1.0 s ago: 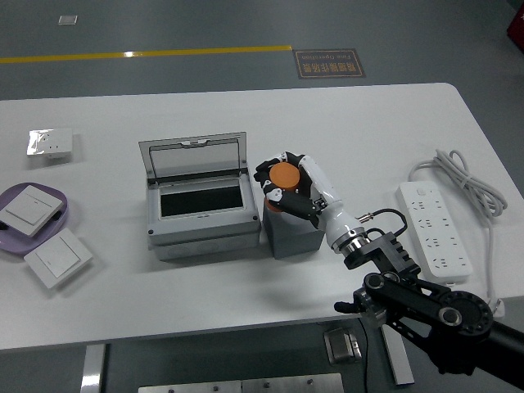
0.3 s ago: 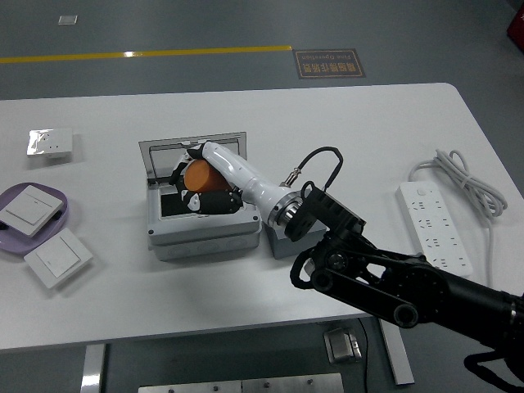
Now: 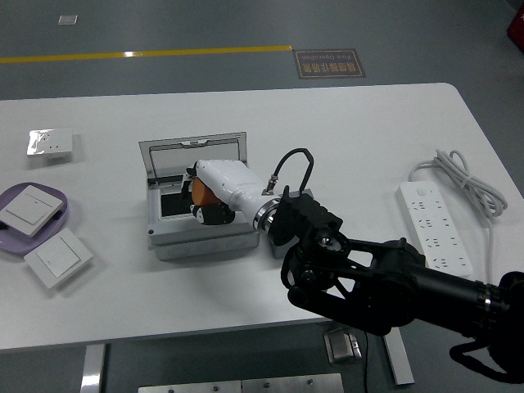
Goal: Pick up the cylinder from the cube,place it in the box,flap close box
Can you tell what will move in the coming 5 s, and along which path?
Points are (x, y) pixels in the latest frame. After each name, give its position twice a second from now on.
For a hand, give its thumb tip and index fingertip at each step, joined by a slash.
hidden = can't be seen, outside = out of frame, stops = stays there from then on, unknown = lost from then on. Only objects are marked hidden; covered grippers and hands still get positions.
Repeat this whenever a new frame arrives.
orange cylinder: (210, 191) (208, 192) (215, 188) (206, 196) (184, 206) (179, 209) (192, 206) stops
transparent hinged box lid: (194, 156) (194, 156) (194, 156) (195, 156) (196, 156) (196, 158) (196, 160) (196, 160) (196, 161) (198, 165) (200, 179)
white and black robot hand: (192, 207)/(183, 189) (192, 205)/(183, 188) (197, 202)/(185, 174) (188, 207)/(184, 178) (188, 201)/(195, 169) (215, 174)/(227, 140) (247, 149)/(261, 115) (275, 132)/(290, 103) (230, 136)/(243, 108) (205, 160)/(215, 133) (220, 172)/(227, 146)
human hand on the left: outside outside (82, 93)/(86, 115) (153, 133)/(136, 169) (168, 140)/(147, 180) (171, 141)/(147, 180) (172, 142)/(148, 180) (171, 142)/(148, 180) (170, 143)/(147, 180) (170, 143)/(148, 181) (131, 120)/(117, 155)
human hand on the right: outside (16, 23)/(18, 29) (192, 95)/(225, 114) (216, 129)/(247, 159) (219, 134)/(252, 165) (219, 133)/(253, 169) (221, 135)/(253, 173) (221, 135)/(252, 174) (221, 136)/(252, 174) (222, 137)/(254, 174) (211, 123)/(238, 151)

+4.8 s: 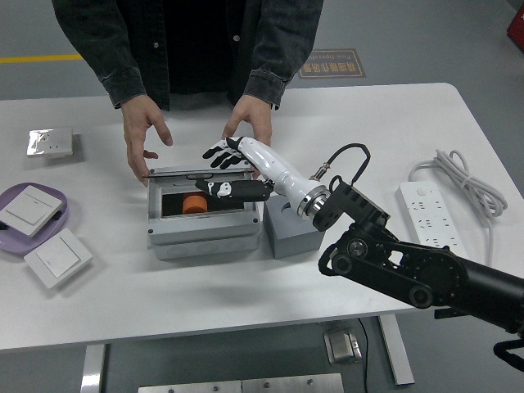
transparent hinged box lid: (200, 174) (201, 186) (201, 193) stops
white and black robot hand: (196, 183)/(203, 156) (257, 154)/(263, 131) (339, 120)/(345, 104) (434, 93)/(438, 84) (490, 90)/(493, 81) (516, 93)/(519, 80) outside outside outside outside outside
human hand on the left: (170, 145)/(149, 182) (72, 82)/(68, 114) (13, 45)/(20, 73) outside outside outside outside outside outside outside outside
human hand on the right: (224, 138)/(255, 175) (192, 99)/(212, 114) (173, 75)/(186, 77) outside outside outside outside outside outside outside outside

